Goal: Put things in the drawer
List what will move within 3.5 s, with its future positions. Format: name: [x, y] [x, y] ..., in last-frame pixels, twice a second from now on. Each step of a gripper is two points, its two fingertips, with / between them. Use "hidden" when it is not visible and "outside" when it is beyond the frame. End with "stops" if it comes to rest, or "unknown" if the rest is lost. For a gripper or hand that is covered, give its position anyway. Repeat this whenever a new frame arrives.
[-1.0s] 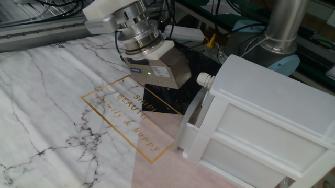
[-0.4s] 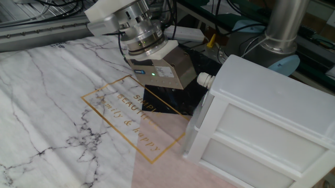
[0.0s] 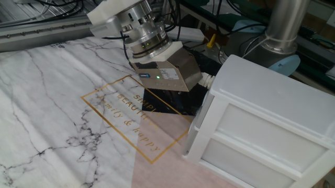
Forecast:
robot gripper: [189, 112]/[194, 110] [189, 114]/[194, 112] [184, 113]/[189, 111] [184, 112]/[189, 110] [189, 112]/[193, 110] [184, 111]/[188, 109] [165, 109]/[170, 107] [121, 99]/[126, 98]

